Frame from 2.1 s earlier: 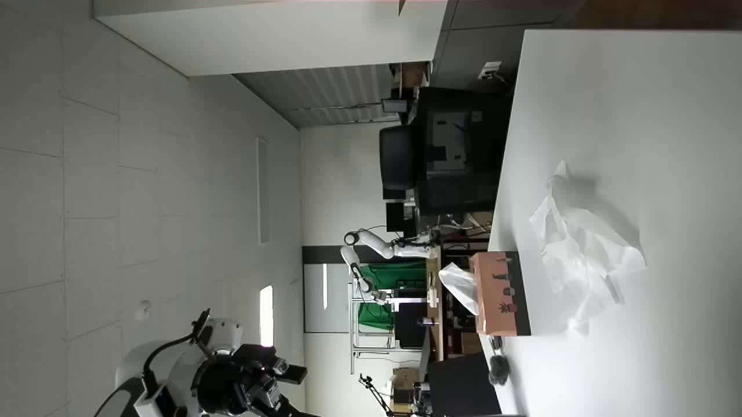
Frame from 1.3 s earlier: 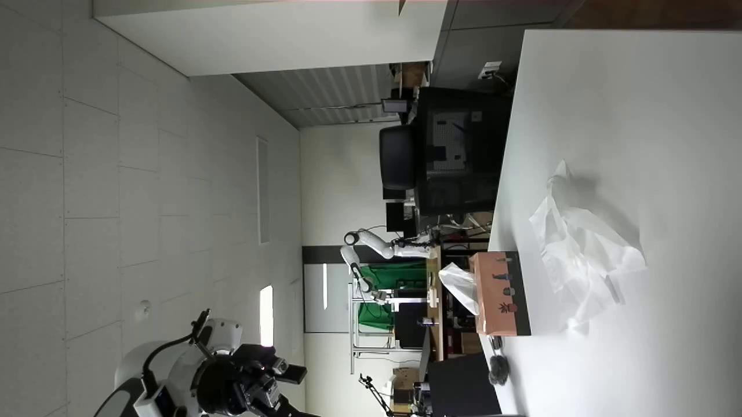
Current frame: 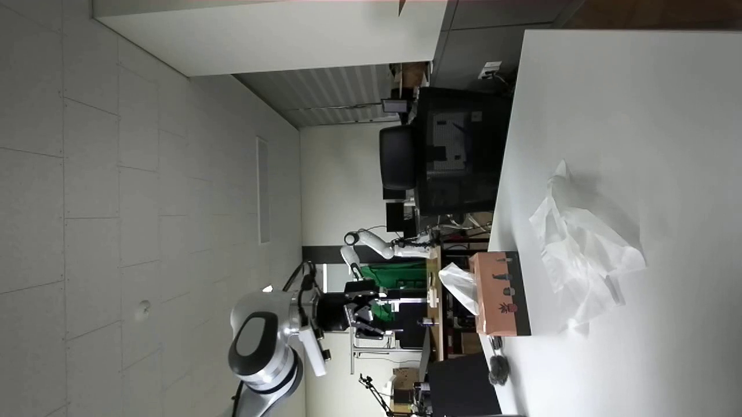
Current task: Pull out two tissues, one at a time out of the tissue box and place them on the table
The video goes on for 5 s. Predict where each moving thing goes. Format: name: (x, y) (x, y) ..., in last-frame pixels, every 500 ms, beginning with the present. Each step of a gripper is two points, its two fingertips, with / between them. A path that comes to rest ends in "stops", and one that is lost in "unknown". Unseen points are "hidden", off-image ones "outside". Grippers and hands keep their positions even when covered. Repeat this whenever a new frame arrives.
gripper: (401, 295)/(404, 324) (432, 303)/(428, 315) (429, 301)/(423, 307) (429, 300)/(422, 306) (429, 300)/(423, 307) (427, 290)/(420, 297) (425, 287)/(420, 295) (434, 284)/(432, 291) (444, 282)/(443, 287) (451, 282)/(450, 285) (450, 282)/(450, 283)

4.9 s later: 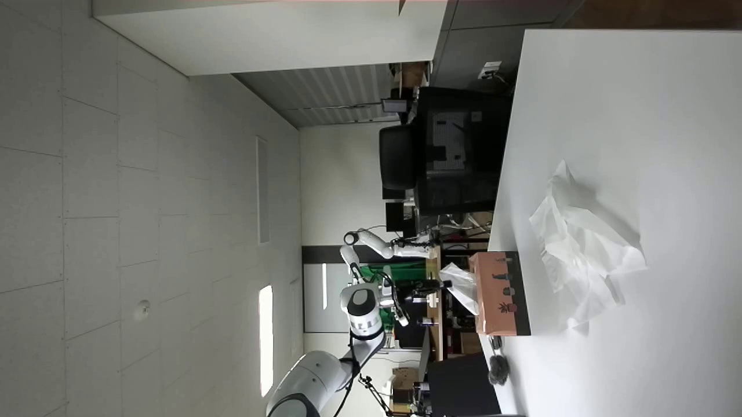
white tissue: (461, 287) (461, 286) (453, 283) (441, 272) (438, 263) (454, 264) (480, 281) (508, 287) (535, 288) (562, 289) (565, 290)
gripper: (451, 282)/(450, 283) (444, 277)/(444, 277) (426, 266)/(426, 266) (407, 255)/(407, 255) (401, 241)/(401, 241) (416, 251)/(417, 251) (440, 269)/(440, 270) (477, 279)/(477, 279) (498, 273)/(499, 274) (488, 247)/(491, 249) (462, 241)/(458, 244)

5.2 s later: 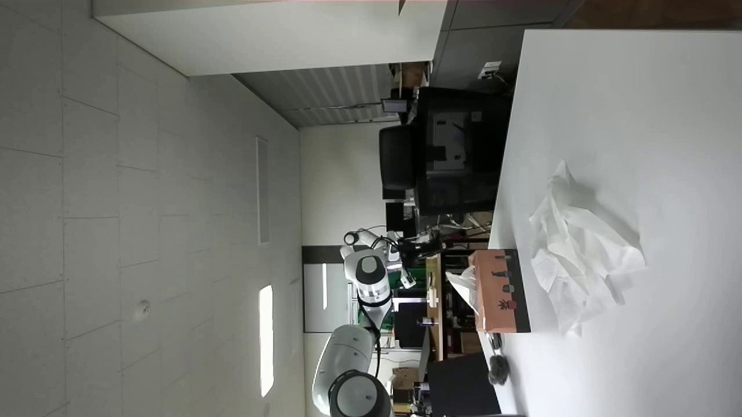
gripper: (453, 243)/(447, 248) (441, 253)/(434, 258) (438, 258)/(432, 263) (438, 263)/(434, 267) (440, 270)/(437, 274) (440, 275)/(440, 279) (443, 278)/(443, 282) (445, 281)/(445, 284) (452, 277)/(449, 280) (459, 277)/(454, 280) (463, 278)/(459, 281)

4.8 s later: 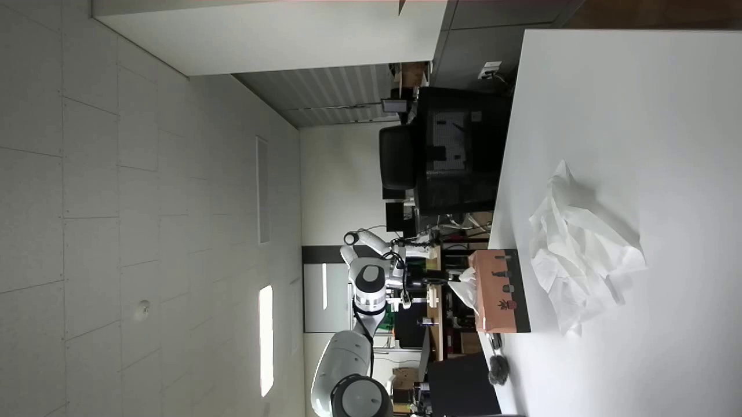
white tissue: (466, 288) (465, 291) (462, 290) (454, 284) (443, 273) (439, 257) (442, 257) (457, 282) (475, 300) (501, 294) (528, 288)
gripper: (461, 278)/(456, 281) (464, 279)/(461, 281) (460, 277)/(460, 277) (442, 268)/(442, 268) (418, 254)/(418, 254) (411, 231)/(411, 231) (418, 229)/(418, 229) (428, 256)/(428, 256) (460, 277)/(460, 277) (499, 294)/(499, 294) (518, 274)/(518, 274)

